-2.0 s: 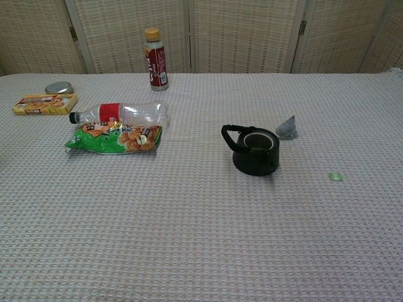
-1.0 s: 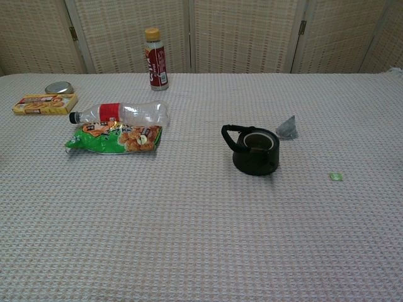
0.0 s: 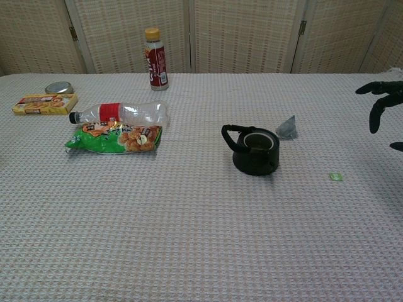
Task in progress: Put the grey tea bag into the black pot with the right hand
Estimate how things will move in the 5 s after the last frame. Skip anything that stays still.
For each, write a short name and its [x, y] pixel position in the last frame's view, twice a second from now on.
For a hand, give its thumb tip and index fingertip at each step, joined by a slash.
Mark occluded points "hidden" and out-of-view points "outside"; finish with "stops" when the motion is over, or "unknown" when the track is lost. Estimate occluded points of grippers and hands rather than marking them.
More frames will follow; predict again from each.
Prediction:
grey pyramid tea bag: [287, 129] [287, 129] [287, 129] [287, 129] [287, 129] [287, 129] [287, 129] [304, 141] [323, 151] [273, 103] [270, 139]
right robot hand: [390, 145]/[373, 132] [357, 167]/[342, 151] [347, 175]/[334, 160] [342, 182]/[333, 168] [338, 182]/[332, 171] [336, 180]/[334, 173] [336, 169]/[337, 163] [334, 129]/[337, 122] [325, 67]/[329, 60] [298, 40]/[302, 32] [279, 48]/[282, 40]

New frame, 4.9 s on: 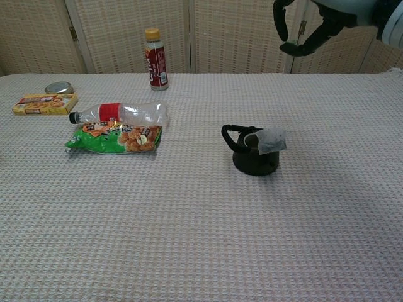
grey pyramid tea bag: [271, 140] [266, 132] [254, 132] [260, 140] [260, 140] [260, 140] [260, 140] [260, 140] [260, 140] [260, 141] [259, 144]
right robot hand: [281, 47]/[284, 40] [271, 50]/[274, 42] [260, 55]/[264, 48] [273, 81]/[276, 74] [323, 126]/[301, 87] [380, 99]/[338, 72] [361, 87]/[315, 78] [311, 109]/[273, 107] [291, 129]/[260, 128] [284, 139]/[258, 139] [280, 148]/[254, 144]

